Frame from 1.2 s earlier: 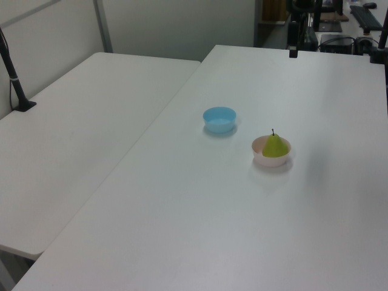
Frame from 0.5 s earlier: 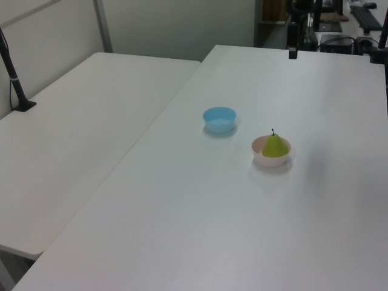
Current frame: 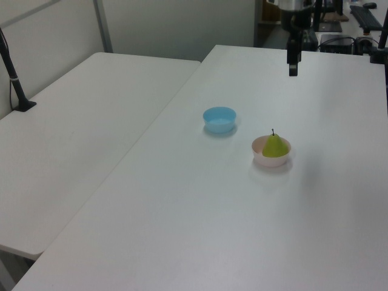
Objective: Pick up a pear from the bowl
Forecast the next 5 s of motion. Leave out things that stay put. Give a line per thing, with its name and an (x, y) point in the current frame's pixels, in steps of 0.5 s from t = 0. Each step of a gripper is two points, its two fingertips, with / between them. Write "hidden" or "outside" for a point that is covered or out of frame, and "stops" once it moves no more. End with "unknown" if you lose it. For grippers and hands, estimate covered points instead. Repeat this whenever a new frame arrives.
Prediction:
green pear: (275, 148) (275, 148) (275, 148) (275, 148) (275, 148) (275, 148) (276, 132) (277, 107) (278, 98) (275, 107) (276, 113)
gripper: (297, 62)/(293, 75) (285, 96)/(288, 111) (275, 118)/(281, 134) (275, 133)/(281, 146) (273, 140)/(279, 153) (272, 143)/(278, 154) (272, 129)/(277, 140) (275, 97)/(278, 107) (280, 87)/(280, 97) (276, 102)/(275, 111) (276, 104)/(275, 116)

